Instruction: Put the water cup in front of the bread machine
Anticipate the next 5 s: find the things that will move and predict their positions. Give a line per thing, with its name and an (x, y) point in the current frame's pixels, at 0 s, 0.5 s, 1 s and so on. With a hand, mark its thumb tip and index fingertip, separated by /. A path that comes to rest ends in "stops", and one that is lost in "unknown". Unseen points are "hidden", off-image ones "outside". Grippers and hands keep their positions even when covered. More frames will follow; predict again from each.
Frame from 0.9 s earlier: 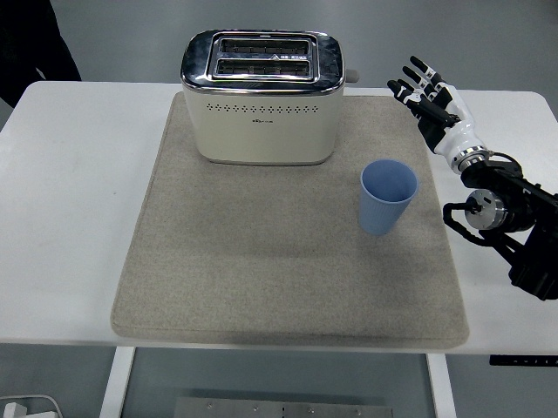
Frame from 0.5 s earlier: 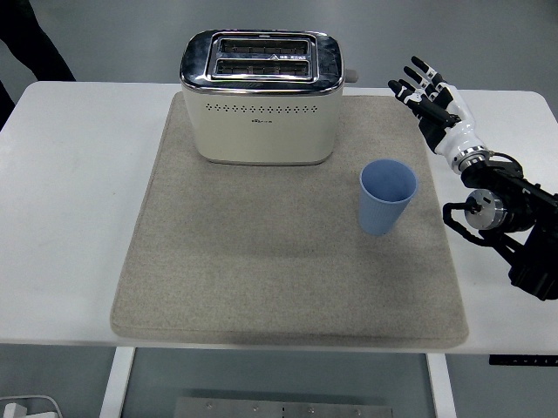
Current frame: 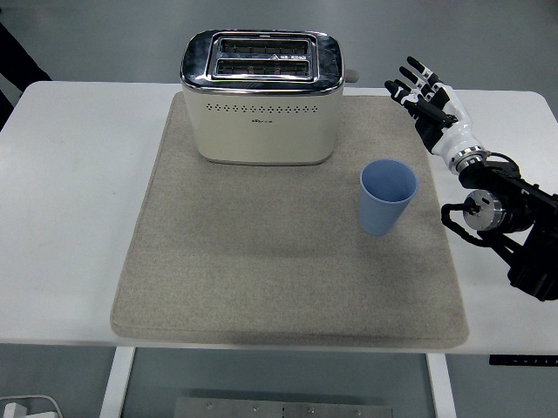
blue plastic cup: (386, 195) (386, 195) (386, 195) (386, 195) (386, 195) (386, 195) (386, 195) (386, 195) (385, 195) (381, 194) (374, 191)
black and white robot hand: (404, 102)/(409, 58) (405, 100)/(410, 56) (417, 94)/(424, 49) (428, 94)/(430, 43) (475, 141)/(467, 77) (461, 210)/(462, 150) (421, 231)/(427, 170) (397, 223)/(403, 161) (381, 217)/(387, 155) (367, 215)/(374, 153) (359, 215)/(364, 158)

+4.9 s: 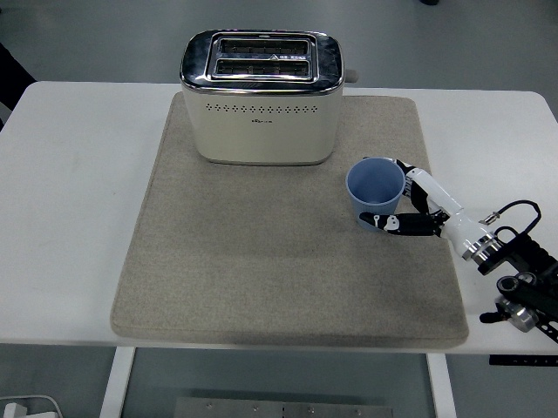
blue plastic cup: (375, 192) (371, 186) (308, 166) (288, 171) (272, 175) (272, 174) (272, 176) (279, 176) (293, 174) stops
black and white robot hand: (359, 216)/(363, 159) (356, 207)/(369, 155) (293, 187)/(309, 133) (274, 191)/(290, 138) (258, 193)/(274, 143) (259, 194)/(271, 140) (258, 193)/(265, 133) (267, 194)/(273, 135) (306, 192)/(311, 135) (355, 181)/(363, 129) (385, 145)/(404, 99)

